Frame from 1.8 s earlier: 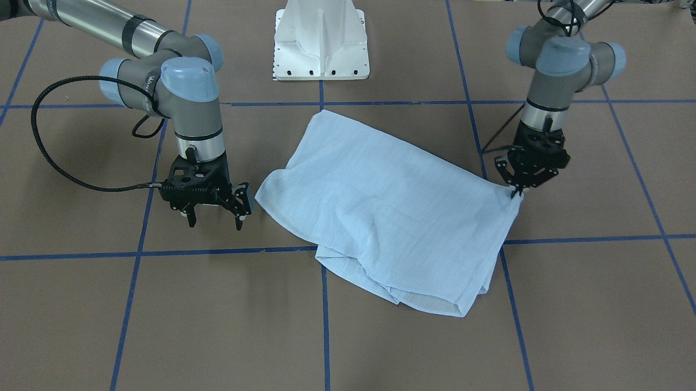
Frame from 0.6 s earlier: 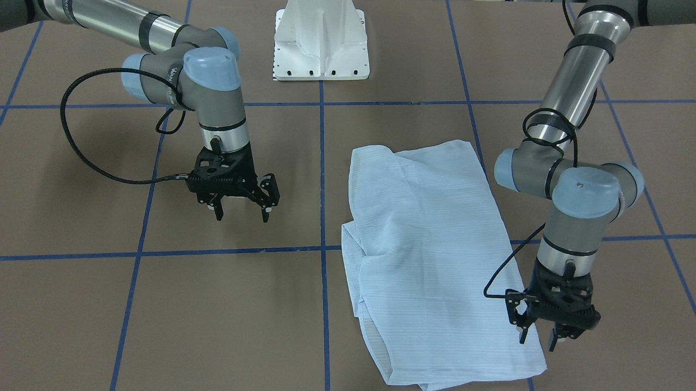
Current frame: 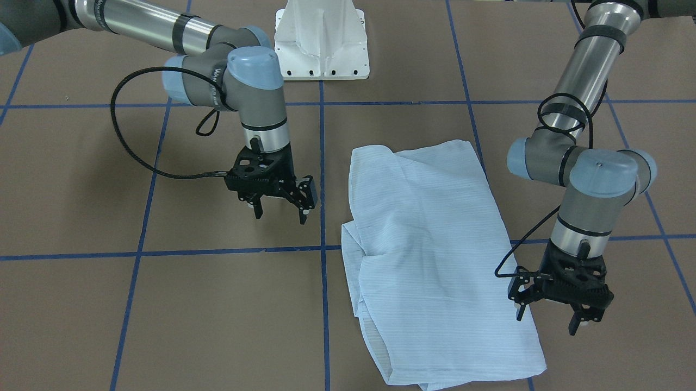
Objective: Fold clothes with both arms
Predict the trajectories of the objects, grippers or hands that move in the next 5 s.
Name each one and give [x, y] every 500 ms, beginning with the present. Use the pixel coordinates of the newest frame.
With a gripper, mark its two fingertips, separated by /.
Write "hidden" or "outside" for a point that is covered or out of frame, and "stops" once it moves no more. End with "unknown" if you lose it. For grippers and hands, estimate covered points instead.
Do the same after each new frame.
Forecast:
light blue shirt: [437, 266] [437, 266] [437, 266] [437, 266] [424, 262] [392, 251] [361, 240] [333, 230] [321, 225] stops
robot's left gripper: [573, 324]/[523, 309] [575, 320]/[524, 306] [575, 316]/[526, 302] [575, 315]/[525, 301] [575, 314]/[526, 301] [576, 313]/[527, 299] [576, 312]/[528, 298] [576, 311]/[527, 297] [574, 309]/[526, 295] [547, 289]/[501, 272] [493, 216]/[454, 198]
robot's right gripper: [331, 228]/[294, 218] [352, 231]/[329, 221] [352, 234]/[334, 226] [352, 231]/[337, 225] [348, 226]/[348, 226] [341, 221]/[341, 221] [285, 195]/[285, 195] [243, 178]/[243, 178] [230, 179]/[230, 178] [237, 176]/[219, 173] [235, 159]/[197, 156]

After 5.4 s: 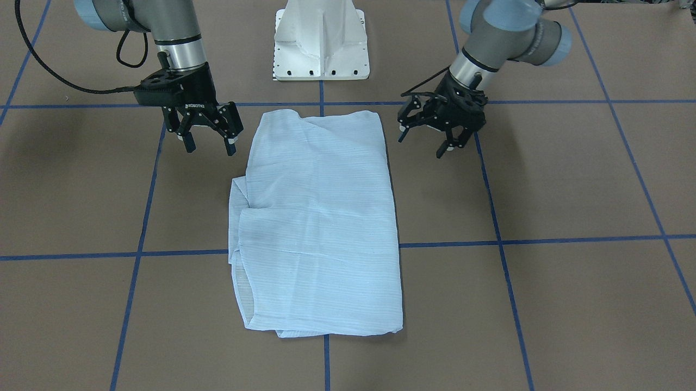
robot's left gripper: [437, 157]/[402, 142] [406, 130]/[374, 120] [388, 117]/[366, 111] [382, 119]/[364, 114] [386, 127]/[368, 123] [382, 133]/[365, 130] [377, 133]/[365, 130] [371, 131]/[371, 131] stops
robot's right gripper: [231, 155]/[194, 152] [228, 152]/[193, 153] [225, 151]/[190, 153] [225, 153]/[191, 154] [226, 155]/[192, 156] [227, 157]/[192, 158] [227, 157]/[192, 158] [228, 154]/[194, 155] [264, 144]/[236, 137] [294, 131]/[272, 120] [305, 127]/[282, 115]

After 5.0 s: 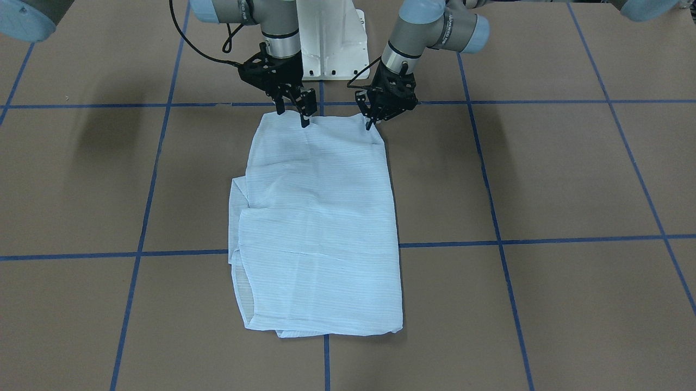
light blue shirt: [316, 224] [316, 224] [316, 224] [316, 224] [317, 222] [318, 219] [319, 215] [321, 191] [323, 164] [325, 154] [326, 166]
robot's left gripper: [369, 129]/[368, 129] [368, 129]/[368, 128] [368, 128]/[368, 128] [369, 127]/[368, 127] [369, 127]/[369, 127] [369, 126]/[368, 126] [360, 104]/[360, 104] [356, 52]/[356, 52] [361, 50]/[361, 50] [382, 115]/[381, 115] [388, 178]/[388, 178]
robot's right gripper: [304, 127]/[282, 115] [307, 125]/[284, 112] [306, 131]/[284, 118] [313, 136]/[295, 124] [308, 139]/[298, 132] [302, 135]/[301, 135] [300, 131]/[299, 130] [285, 80]/[284, 80] [290, 61]/[289, 61] [307, 112]/[306, 111] [311, 172]/[310, 171]

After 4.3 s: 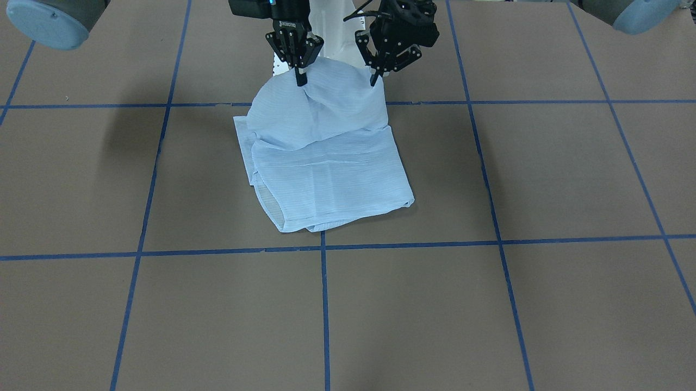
light blue shirt: [324, 149] [325, 161] [327, 173] [327, 180] [327, 180] [327, 180] [327, 180] [327, 180] [327, 180] [329, 184] [330, 188]
robot's left gripper: [374, 85]/[374, 85] [386, 156]/[386, 156] [390, 188]/[390, 188] [391, 187]/[391, 187] [395, 185]/[394, 185] [403, 176]/[389, 174] [415, 167]/[379, 161] [409, 168]/[374, 162] [428, 196]/[390, 193] [454, 238]/[414, 238] [462, 247]/[420, 243]
robot's right gripper: [301, 85]/[300, 84] [309, 150]/[308, 149] [314, 188]/[313, 188] [319, 195]/[318, 194] [324, 200]/[320, 199] [340, 200]/[314, 197] [314, 194]/[275, 192] [301, 196]/[262, 194] [299, 196]/[259, 194] stops

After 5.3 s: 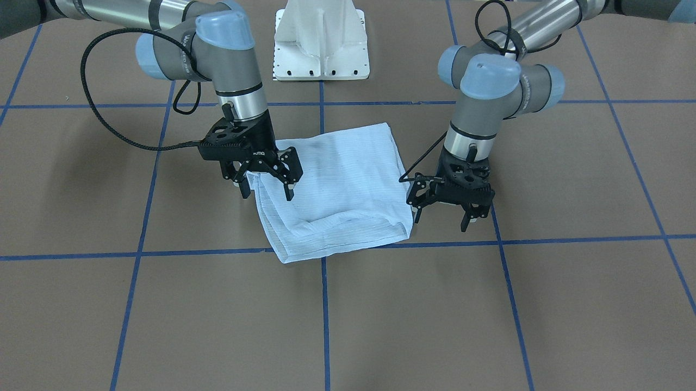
robot's left gripper: [460, 231]/[418, 222] [540, 205]/[493, 190] [680, 179]/[627, 160] outside/[679, 149] outside outside outside stops
robot's right gripper: [290, 199]/[250, 197] [202, 206]/[155, 204] [31, 195]/outside outside outside stops

